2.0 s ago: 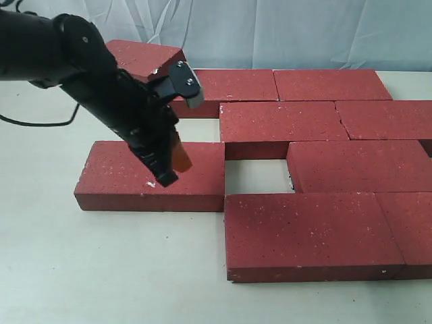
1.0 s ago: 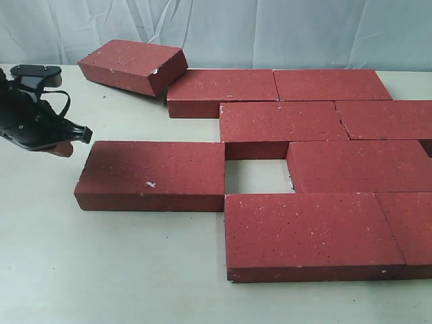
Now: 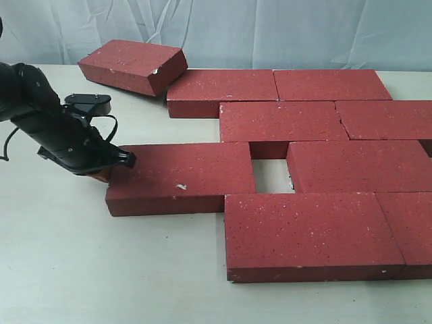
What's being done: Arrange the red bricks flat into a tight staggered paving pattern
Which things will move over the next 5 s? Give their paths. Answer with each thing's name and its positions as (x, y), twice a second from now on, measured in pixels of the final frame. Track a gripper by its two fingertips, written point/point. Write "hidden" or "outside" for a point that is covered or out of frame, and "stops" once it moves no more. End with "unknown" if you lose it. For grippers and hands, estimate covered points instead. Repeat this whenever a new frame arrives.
red brick with white chip: (181, 178) (218, 176) (223, 176) stops
robot's left gripper: (114, 179)/(114, 179) (144, 176)/(144, 176) (157, 177)/(157, 177) (104, 158)/(104, 158) (61, 85)/(62, 85) (38, 42)/(39, 42) (53, 18)/(53, 18) outside outside (19, 13)/(20, 13) (60, 70)/(60, 70)

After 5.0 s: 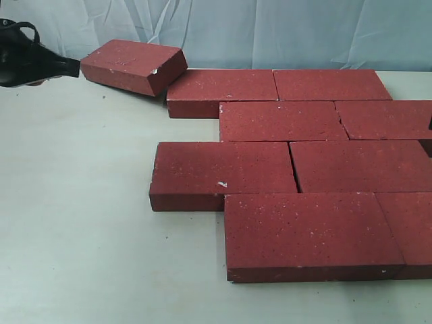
red brick with chipped corner: (133, 67) (133, 67) (133, 67) (133, 67) (133, 67) (127, 74) (107, 92) (103, 96) (103, 96) (102, 98) (99, 102)
robot's left gripper: (59, 67)/(59, 67) (64, 89)/(64, 89) (85, 64)/(86, 64) (120, 32)/(120, 32) (148, 24)/(149, 23) (150, 45)/(150, 45) (108, 73)/(109, 73) (98, 60)/(98, 60) (96, 76)/(96, 76) (95, 85)/(96, 85) (91, 94)/(91, 94)
robot's right gripper: outside outside outside outside (424, 136)/(424, 136) (424, 135)/(424, 135) stops

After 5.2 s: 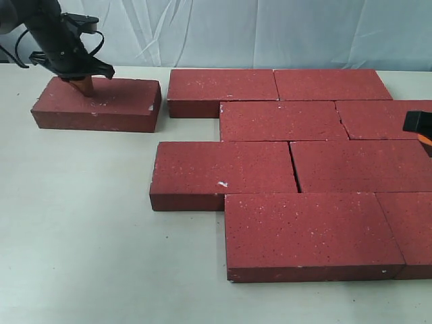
red brick with chipped corner: (98, 105) (97, 105) (96, 112) (94, 118) (99, 122) (102, 124) (102, 125) (100, 125) (97, 125) (101, 125) (101, 126)
robot's left gripper: (89, 94)/(90, 94) (86, 78)/(86, 78) (99, 100)/(99, 100) (95, 112)/(96, 112) (103, 121)/(103, 121) (112, 122)/(112, 122) (108, 122)/(109, 122) (100, 122)/(100, 122) (101, 122)/(101, 122) (111, 123)/(111, 123) (106, 124)/(106, 124)

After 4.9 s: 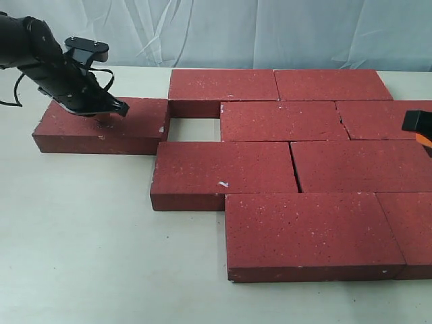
red brick with chipped corner: (102, 126) (98, 126) (103, 127) (113, 128) (117, 129) (117, 133) (117, 133) (126, 132) (141, 130) (155, 130) (157, 130)
robot's left gripper: (109, 123)/(110, 123) (98, 124)/(98, 124) (105, 122)/(105, 122) (115, 121)/(115, 121) (123, 124)/(123, 124) (65, 98)/(65, 98) (32, 116)/(33, 116) (59, 145)/(59, 145) (82, 136)/(83, 136) (99, 133)/(99, 133) (78, 134)/(78, 134)

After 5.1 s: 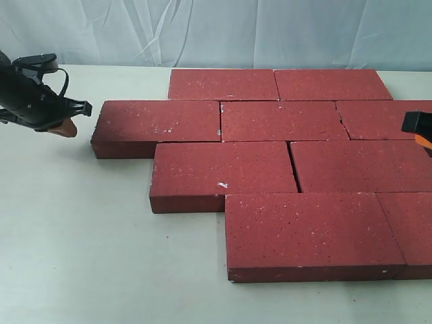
robot's left gripper: (75, 133)/(75, 133) (116, 160)/(116, 160) (154, 160)/(154, 161) (146, 162)/(146, 162) (152, 166)/(153, 166) (117, 128)/(117, 128) (65, 111)/(65, 111) (12, 75)/(13, 75) (4, 69)/(5, 69) outside outside
robot's right gripper: (422, 135)/(422, 135) (418, 141)/(418, 141) (417, 144)/(417, 144) stops

